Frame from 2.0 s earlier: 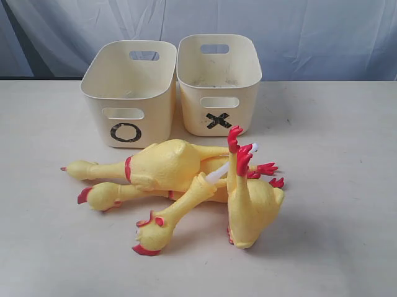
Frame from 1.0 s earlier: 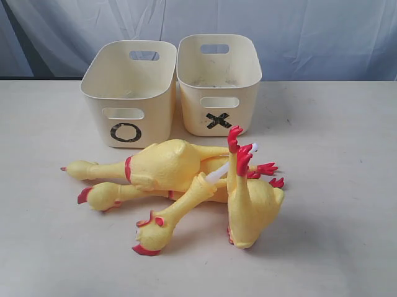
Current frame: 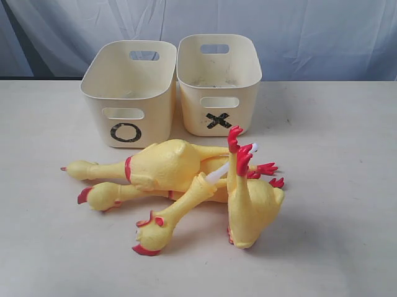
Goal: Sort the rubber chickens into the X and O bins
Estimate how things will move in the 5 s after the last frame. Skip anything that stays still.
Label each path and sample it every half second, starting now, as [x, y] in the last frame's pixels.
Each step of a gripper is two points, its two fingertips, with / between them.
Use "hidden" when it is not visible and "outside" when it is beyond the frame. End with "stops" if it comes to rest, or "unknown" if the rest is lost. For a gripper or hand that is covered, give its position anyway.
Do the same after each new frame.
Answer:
robot's left gripper: outside outside outside outside outside outside outside outside [13, 108]/[14, 108] [45, 134]/[53, 138] [52, 131]/[68, 151]

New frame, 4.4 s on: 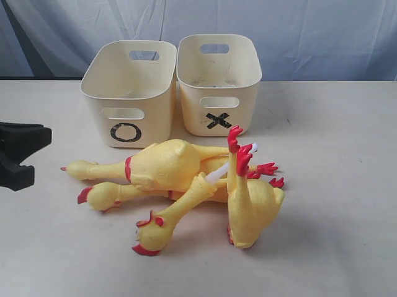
robot's left gripper: [44, 131]/[49, 134] [52, 135]/[68, 155] [49, 107]/[64, 129] [69, 135]/[81, 153] [75, 129]/[89, 144] [76, 126]/[90, 142] [77, 126]/[90, 142] [76, 123]/[90, 138] stops
robot's right gripper: outside outside outside outside outside outside outside outside [304, 185]/[304, 185] [246, 214]/[282, 166] [238, 192]/[277, 155]

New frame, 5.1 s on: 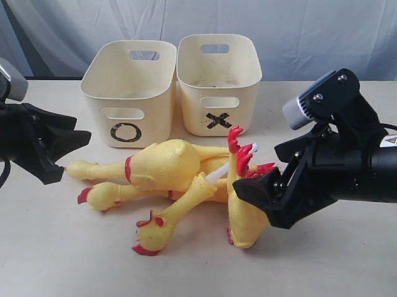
headless rubber chicken body: [251, 200] [251, 200] [251, 200] [251, 200] [251, 200] [248, 201] [238, 204] [233, 203] [238, 182] [243, 150] [270, 69]
robot's right gripper: [237, 190]/[276, 153] [227, 185]/[265, 150] [227, 178]/[259, 153] [231, 177]/[250, 162] [229, 176]/[248, 161] [234, 172]/[244, 165] [233, 176]/[242, 169] [240, 168]/[245, 164] [245, 161]/[249, 156] [260, 111]/[266, 107] [292, 10]/[299, 8]

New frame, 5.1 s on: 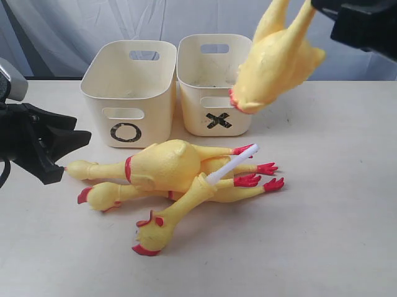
headless rubber chicken body: [277, 52] [306, 26] [284, 27] [257, 30] [236, 53] [223, 73] [215, 80] [208, 80] stops
robot's right gripper: outside outside outside outside [226, 28]/[230, 25] [221, 44]/[226, 41] [207, 44]/[238, 26] [208, 28]/[241, 9] [210, 52]/[241, 27] [229, 91]/[257, 59] [245, 139]/[257, 120]

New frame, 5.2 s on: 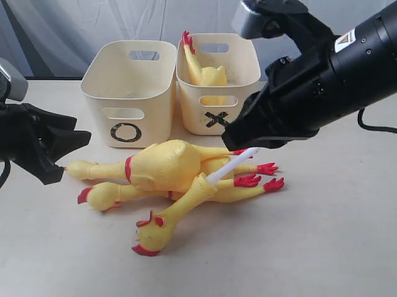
rubber chicken head with white tube: [181, 208] [181, 208] [181, 208] [181, 208] [181, 208] [181, 208] [181, 208] [185, 213] [182, 217] [180, 207] [195, 134]
robot's right gripper: [226, 141]/[234, 136] [235, 178]/[235, 178] [257, 168]/[257, 168] [253, 151]/[271, 159] [251, 140]/[284, 155] [240, 143]/[270, 158] [240, 145]/[252, 152] [242, 146]/[249, 150] [239, 152]/[246, 156] [237, 131]/[244, 136] [247, 65]/[254, 72]

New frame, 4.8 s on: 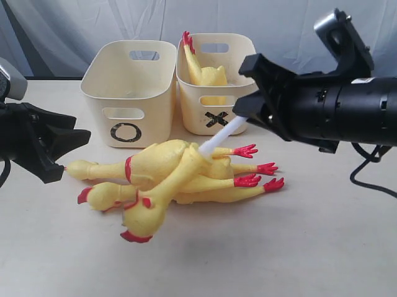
rubber chicken head with white tube: [172, 186] [221, 75] [245, 34] [239, 33] [234, 45] [231, 60] [228, 76] [226, 92] stops
robot's left gripper: [76, 122]/[90, 137] [76, 122]/[90, 137] [76, 122]/[90, 137] [76, 122]/[90, 137] [76, 122]/[90, 137] [76, 123]/[90, 137] [76, 123]/[90, 137] [85, 134]/[95, 155] [96, 148]/[106, 182] [104, 140]/[114, 174] [110, 142]/[119, 174]
robot's right gripper: [237, 107]/[244, 112] [290, 15]/[296, 22] outside outside outside [219, 15]/[251, 4] [267, 1]/[267, 1] [298, 10]/[298, 9] [263, 27]/[264, 27] [246, 81]/[246, 81] [243, 83]/[244, 83]

